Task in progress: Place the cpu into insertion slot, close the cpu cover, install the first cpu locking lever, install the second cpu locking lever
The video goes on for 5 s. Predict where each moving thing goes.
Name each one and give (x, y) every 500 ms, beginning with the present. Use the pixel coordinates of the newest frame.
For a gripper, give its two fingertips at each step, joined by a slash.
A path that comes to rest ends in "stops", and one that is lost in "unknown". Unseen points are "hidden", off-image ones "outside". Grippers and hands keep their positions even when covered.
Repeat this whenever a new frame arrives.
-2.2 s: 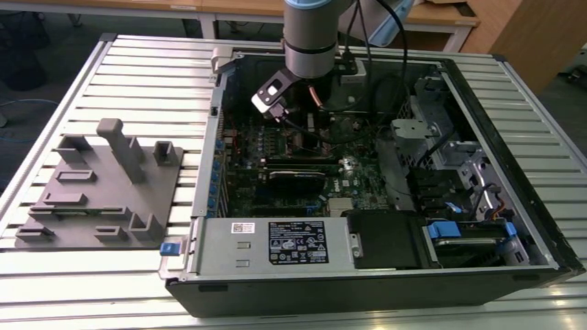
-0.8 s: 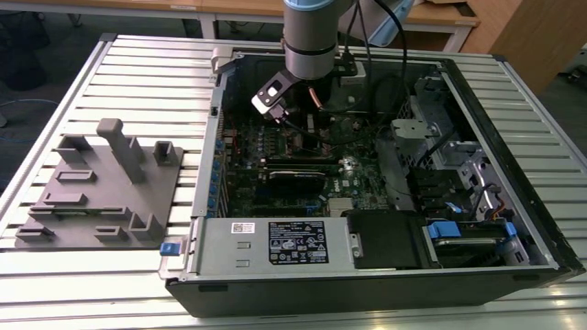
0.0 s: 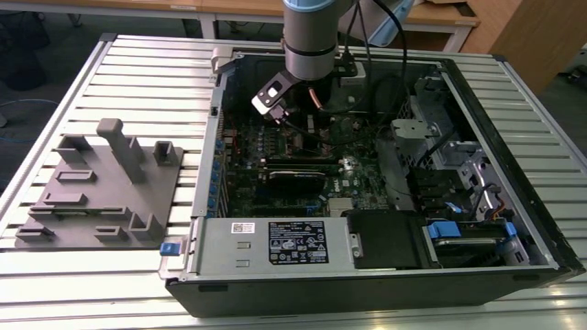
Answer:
gripper: (308, 159)/(307, 141) (309, 159)/(307, 140) (309, 156)/(307, 137) (309, 154)/(307, 136) (309, 154)/(307, 135) (309, 151)/(308, 139) (309, 148)/(308, 142) stops

